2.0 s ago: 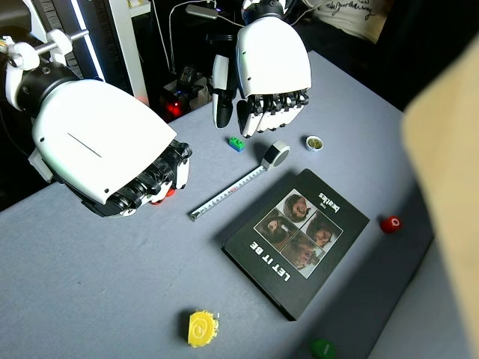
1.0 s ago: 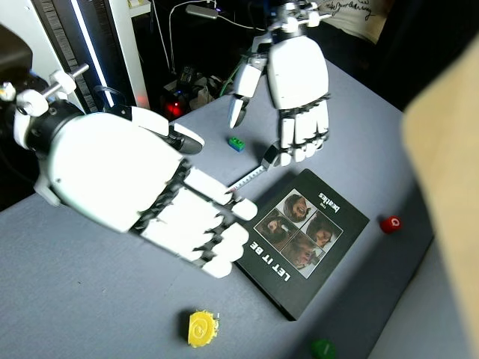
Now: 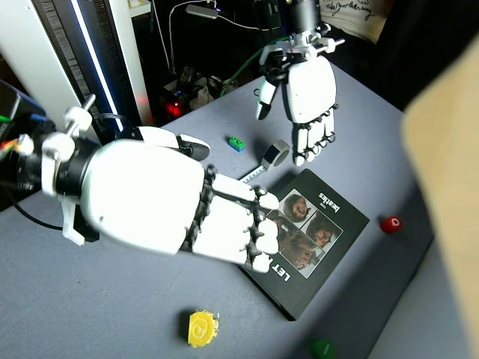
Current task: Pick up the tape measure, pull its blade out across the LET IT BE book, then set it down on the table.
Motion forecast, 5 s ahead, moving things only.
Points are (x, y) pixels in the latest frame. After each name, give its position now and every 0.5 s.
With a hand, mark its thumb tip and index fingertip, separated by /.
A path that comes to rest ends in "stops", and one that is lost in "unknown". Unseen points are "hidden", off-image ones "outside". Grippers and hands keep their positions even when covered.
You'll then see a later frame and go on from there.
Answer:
left robot hand: (207, 152)/(277, 203) (210, 151)/(281, 198) (205, 153)/(266, 204) (199, 161)/(263, 214) (194, 162)/(258, 212) (193, 160)/(257, 207) (195, 159)/(258, 204) (195, 156)/(260, 202) (196, 154)/(261, 199) (197, 151)/(263, 195) (197, 144)/(264, 188)
right robot hand: (260, 117)/(299, 164) (265, 122)/(300, 166) (258, 129)/(293, 173) (255, 132)/(289, 175) (254, 132)/(288, 175) (251, 129)/(284, 173) (252, 125)/(285, 168) (252, 129)/(284, 172) (252, 132)/(282, 175) (252, 135)/(281, 177) (255, 140)/(281, 175)

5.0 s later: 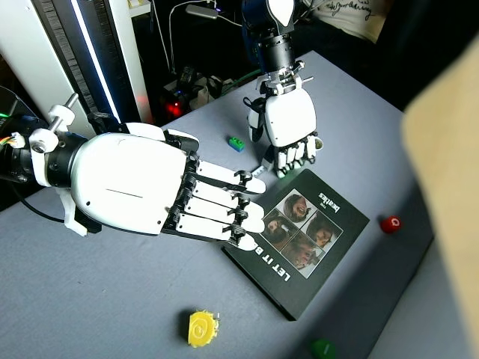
silver tape measure: (251, 175) (242, 159) (246, 162) (263, 170) (280, 177) (296, 184) (308, 190) (309, 191) (313, 192) (315, 193) (317, 194)
left robot hand: (197, 144)/(264, 188) (198, 144)/(265, 185) (198, 139)/(267, 179) (204, 150)/(266, 180) (209, 160)/(266, 181) (214, 175)/(264, 188) (220, 199)/(265, 215) (235, 208)/(279, 224) (246, 210)/(289, 227) (249, 211)/(291, 228) (251, 213)/(292, 229)
right robot hand: (255, 140)/(281, 175) (260, 141)/(273, 159) (266, 144)/(278, 162) (284, 145)/(297, 164) (302, 146)/(317, 167) (320, 148)/(336, 170) (333, 152)/(348, 177) (335, 154)/(350, 180) (341, 156)/(356, 180) (343, 155)/(359, 180) (346, 155)/(362, 180)

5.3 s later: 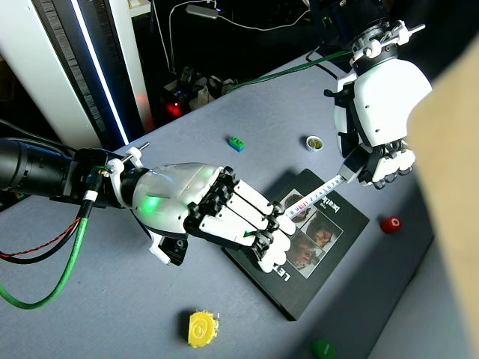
left robot hand: (253, 213)/(293, 230) (254, 218)/(295, 235) (255, 224)/(297, 240) (255, 223)/(297, 238) (255, 219)/(297, 234) (252, 220)/(294, 235) (251, 223)/(292, 237) (251, 228)/(281, 237) (253, 234)/(265, 237) (251, 234)/(261, 238) (246, 229)/(261, 235)

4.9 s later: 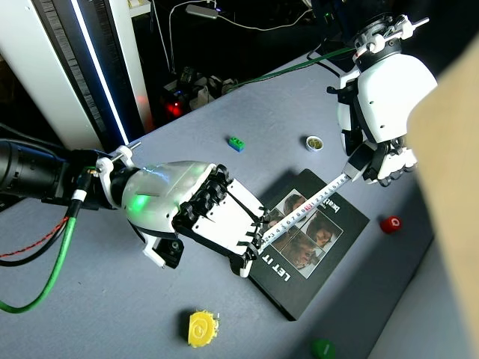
left robot hand: (247, 232)/(257, 237) (242, 218)/(281, 227) (242, 221)/(285, 236) (243, 224)/(290, 244) (253, 242)/(288, 262) (268, 245)/(299, 266) (277, 244)/(301, 264) (277, 237)/(300, 257) (271, 236)/(288, 254) (274, 237)/(291, 255) (276, 237)/(293, 256)

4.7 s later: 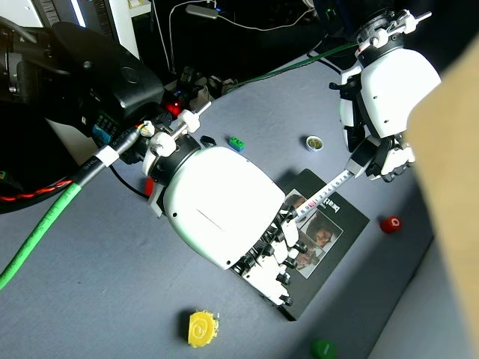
silver tape measure: (324, 193) (324, 193) (323, 191) (319, 193) (316, 195) (314, 198) (313, 200) (311, 202) (309, 204) (307, 207) (304, 211)
left robot hand: (275, 237)/(292, 256) (277, 237)/(294, 257) (278, 233)/(286, 240) (274, 235)/(283, 242) (268, 240)/(277, 248) (258, 251)/(268, 259) (247, 262)/(258, 270) (237, 273)/(249, 282) (230, 278)/(242, 287) (224, 284)/(236, 292) (212, 297)/(226, 306)
right robot hand: (353, 150)/(371, 174) (353, 150)/(370, 174) (353, 150)/(370, 174) (349, 151)/(366, 176) (345, 152)/(362, 177) stops

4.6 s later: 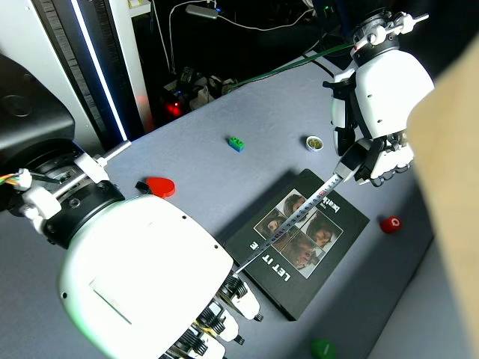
silver tape measure: (307, 207) (303, 212) (299, 217) (296, 218) (302, 213) (300, 218) (298, 221) (302, 214) (317, 209) (321, 218) (321, 218)
left robot hand: (222, 285)/(235, 293) (210, 300)/(223, 309) (197, 314)/(212, 325) (195, 318)/(210, 328) (204, 306)/(219, 315) (212, 293)/(246, 342) (221, 272)/(270, 358) (231, 231)/(276, 345) (238, 182)/(277, 305) (225, 149)/(264, 248) (231, 153)/(292, 251)
right robot hand: (344, 153)/(361, 179) (344, 153)/(361, 179) (344, 153)/(361, 179) (341, 153)/(358, 179) (345, 150)/(362, 176) (349, 148)/(366, 172) (351, 146)/(369, 171) (349, 149)/(365, 172) (355, 154)/(370, 175) (358, 162)/(373, 185) (358, 165)/(372, 186)

